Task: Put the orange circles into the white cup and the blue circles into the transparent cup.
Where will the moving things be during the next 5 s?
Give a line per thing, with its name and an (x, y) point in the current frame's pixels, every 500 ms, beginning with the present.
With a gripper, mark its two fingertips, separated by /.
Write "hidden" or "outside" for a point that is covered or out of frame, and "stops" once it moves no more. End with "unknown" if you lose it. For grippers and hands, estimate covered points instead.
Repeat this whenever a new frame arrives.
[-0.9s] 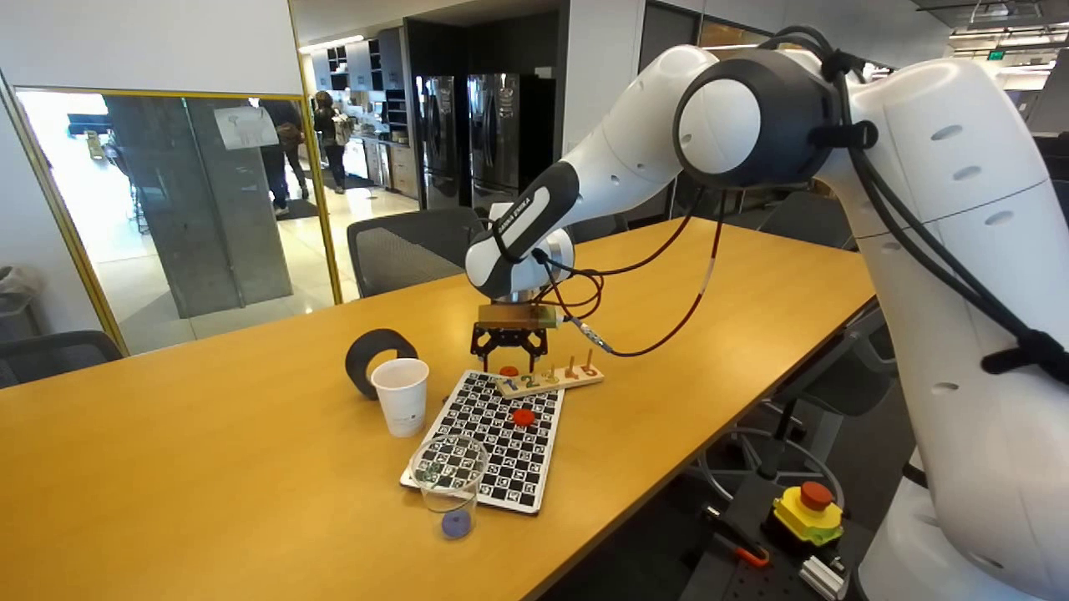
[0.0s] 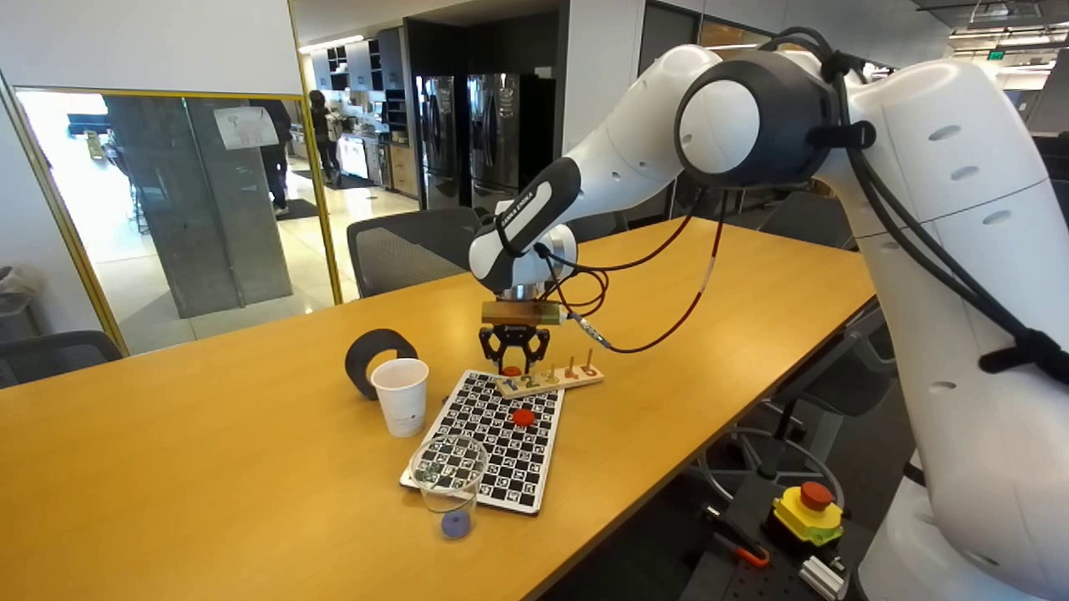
orange circle: (511, 371) (500, 361) (474, 341) (429, 344) (404, 354) hidden hidden hidden hidden hidden hidden
gripper: (526, 376)/(503, 376) (522, 375)/(503, 375) (487, 344)/(467, 345) (436, 345)/(413, 348) (413, 358)/(389, 363) (432, 353)/(388, 363) (474, 344)/(423, 352) (521, 367)/(468, 375) (543, 393)/(494, 398) (543, 406)/(495, 410) (542, 416)/(495, 420)

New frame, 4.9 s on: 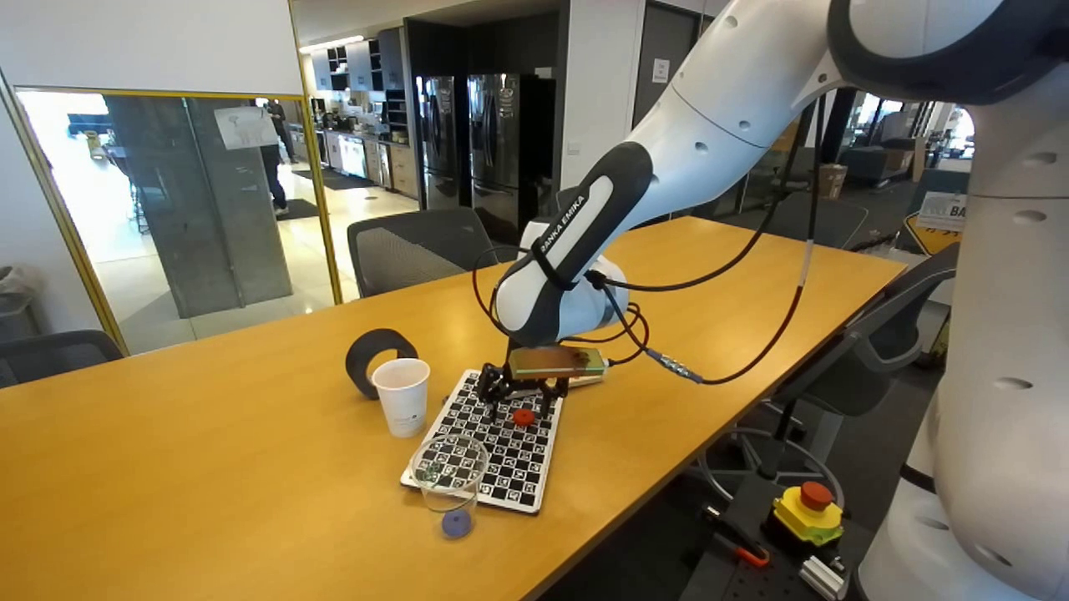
orange circle: (523, 417) (523, 417) (523, 416) (519, 408) (480, 389) (442, 370) (409, 354) hidden hidden hidden hidden
gripper: (541, 415)/(494, 419) (543, 416)/(496, 420) (534, 418)/(508, 420) (530, 404)/(508, 407) (481, 338)/(458, 341) (431, 336)/(407, 340) (419, 353)/(395, 359) (417, 361)/(388, 369) (459, 340)/(410, 357) (525, 327)/(475, 347) (603, 328)/(554, 351)

